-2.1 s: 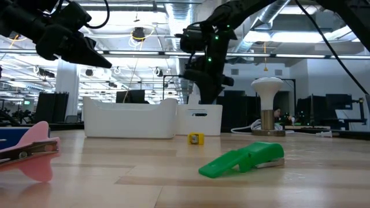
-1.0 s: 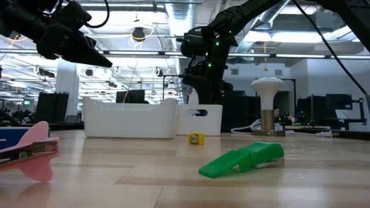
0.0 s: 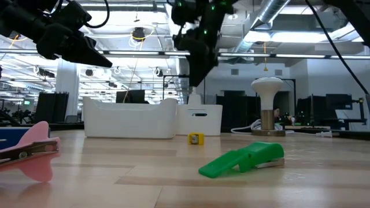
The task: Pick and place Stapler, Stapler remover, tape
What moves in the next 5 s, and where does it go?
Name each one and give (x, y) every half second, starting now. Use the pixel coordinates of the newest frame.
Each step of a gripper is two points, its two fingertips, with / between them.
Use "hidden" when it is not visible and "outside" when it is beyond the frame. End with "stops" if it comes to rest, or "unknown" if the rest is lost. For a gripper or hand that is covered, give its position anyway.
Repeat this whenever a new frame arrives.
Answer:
robot's right gripper: (191, 87)/(194, 87) (180, 74)/(182, 76) (177, 68)/(184, 73) (203, 71)/(217, 76) (181, 72)/(206, 82) (182, 91)/(204, 99) (182, 111)/(203, 118) (174, 129)/(195, 136) (168, 115)/(187, 124) (193, 119)/(212, 125) (181, 121)/(203, 128)

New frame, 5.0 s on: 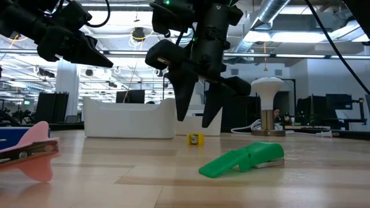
small yellow tool: (195, 139) (195, 139) (195, 139) (196, 139) (198, 139) (192, 104) (187, 81) (197, 91) (204, 106) (202, 112) hidden
wide white plastic bin: (130, 119) (130, 119) (130, 119) (130, 119) (130, 119) (129, 119) (122, 119) stops
robot's right gripper: (181, 121)/(203, 128) (178, 123)/(200, 129) (183, 133)/(205, 139) (182, 142)/(201, 147) (192, 142)/(197, 143) (180, 104)/(182, 105) (184, 82)/(186, 83) (193, 89)/(195, 89) (200, 109)/(202, 109) (196, 112)/(202, 113) (191, 110)/(202, 114)

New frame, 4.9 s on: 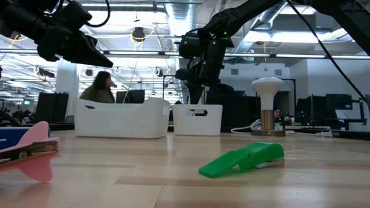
green stapler: (244, 158) (244, 158) (244, 158) (244, 158) (244, 158) (244, 158) (244, 158) (244, 158) (244, 158) (244, 158) (231, 155)
robot's right gripper: (192, 111)/(203, 114) (184, 82)/(191, 86) (186, 46)/(192, 52) (186, 30)/(190, 38) (204, 17)/(206, 26) outside/(211, 2) (235, 25)/(229, 36) (236, 54)/(229, 67) (273, 94)/(246, 104) (283, 149)/(257, 146) (270, 161)/(254, 158)

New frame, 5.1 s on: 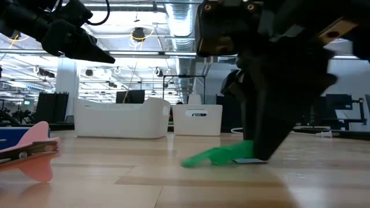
green stapler: (228, 154) (203, 110) (193, 75) (195, 74) (197, 88) (199, 103) (201, 112) hidden hidden hidden hidden
robot's left gripper: (114, 62)/(114, 62) (114, 62)/(114, 62) (114, 62)/(114, 62) (114, 62)/(114, 62) (114, 62)/(114, 62) (114, 62)/(114, 62) (114, 62)/(114, 62) (113, 59)/(113, 59) (103, 73)/(103, 73) (69, 96)/(69, 96) (50, 80)/(50, 80)
robot's right gripper: (262, 159)/(252, 157) (225, 119)/(223, 121) (203, 64)/(204, 66) (201, 79)/(203, 80) (204, 103)/(207, 104) (204, 120)/(206, 120) (195, 106)/(200, 107) (204, 80)/(205, 80) (238, 60)/(239, 59) (245, 74)/(245, 74) (243, 84)/(243, 84)

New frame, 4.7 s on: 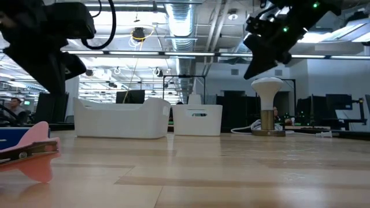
blue tape roll: (16, 141) (16, 141) (16, 141) (16, 141) (16, 141) (9, 136) (72, 90) (116, 56) (132, 45) (140, 40) (141, 40)
robot's left gripper: (59, 97)/(59, 97) (39, 78)/(39, 78) (14, 104)/(13, 104) (50, 108)/(31, 105) (41, 136)/(12, 135) (31, 138)/(24, 137) (75, 103)/(74, 103) (122, 62)/(122, 62) (135, 46)/(135, 46) (144, 47)/(144, 46) (146, 45)/(146, 44)
robot's right gripper: (244, 77)/(244, 77) (243, 91)/(243, 91) (241, 99)/(241, 99) (240, 98)/(240, 98) (240, 98)/(240, 98) (240, 98)/(240, 98) (239, 97)/(239, 97) (228, 81)/(228, 81) (193, 16)/(193, 16) (173, 47)/(173, 47) (151, 37)/(152, 44)

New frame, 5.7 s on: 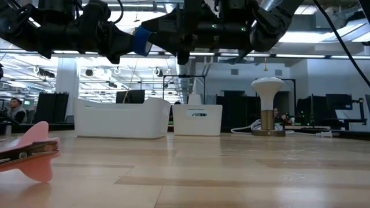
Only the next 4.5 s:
blue tape roll: (142, 41) (143, 40) (156, 55) hidden hidden hidden hidden hidden hidden hidden
robot's left gripper: (146, 44)/(146, 44) (146, 43)/(146, 43) (146, 47)/(145, 44) (145, 57)/(144, 54) (145, 59)/(144, 57) (145, 59)/(144, 57) (144, 60)/(144, 58) (144, 58)/(143, 56) (139, 48)/(139, 47) (128, 45)/(128, 45)
robot's right gripper: (142, 23)/(144, 34) (143, 30)/(143, 31) (149, 48)/(149, 49) (203, 54)/(203, 55) (299, 55)/(300, 56) outside outside (291, 52)/(292, 61) (214, 40)/(216, 43) (213, 64)/(213, 64)

